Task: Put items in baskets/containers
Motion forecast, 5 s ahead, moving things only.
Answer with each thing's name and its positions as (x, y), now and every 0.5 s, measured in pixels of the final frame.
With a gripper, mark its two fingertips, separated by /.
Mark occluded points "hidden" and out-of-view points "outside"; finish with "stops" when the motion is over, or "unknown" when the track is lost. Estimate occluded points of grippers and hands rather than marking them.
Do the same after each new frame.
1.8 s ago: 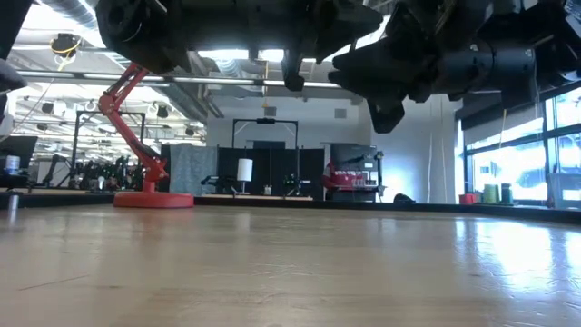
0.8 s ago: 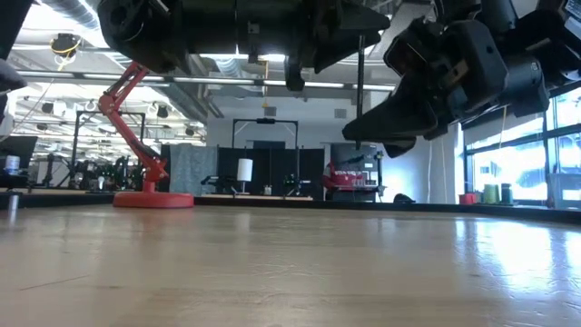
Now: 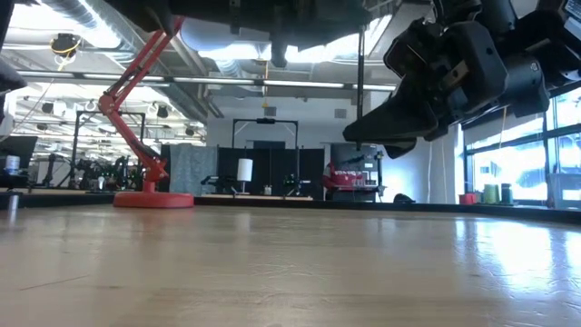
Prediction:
robot's left gripper: (365, 23)/(369, 18) (344, 34)/(345, 33) outside outside outside outside (155, 31)/(158, 25) (219, 63)/(220, 61) (208, 60)/(209, 59) (176, 61)/(176, 60) (171, 54)/(170, 52)
robot's right gripper: (344, 135)/(343, 136) (349, 154)/(346, 161) (350, 167)/(349, 181) (349, 165)/(348, 180) (350, 167)/(349, 181) (346, 161)/(346, 176) (332, 122)/(333, 135) (377, 58)/(376, 59) (442, 44)/(441, 44) (474, 54)/(474, 54) (478, 71)/(477, 71)

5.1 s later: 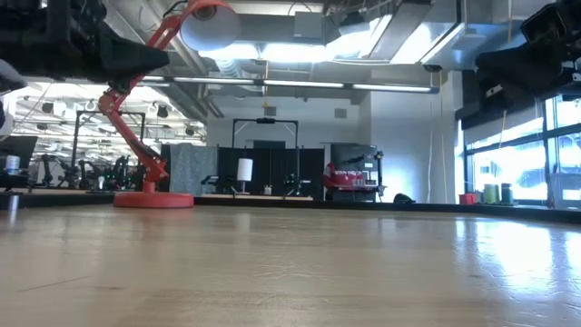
robot's left gripper: (171, 58)/(170, 56) (163, 55)/(163, 55) (147, 64)/(147, 64) stops
robot's right gripper: (476, 67)/(475, 68) (473, 67)/(472, 68) (475, 80)/(473, 82) stops

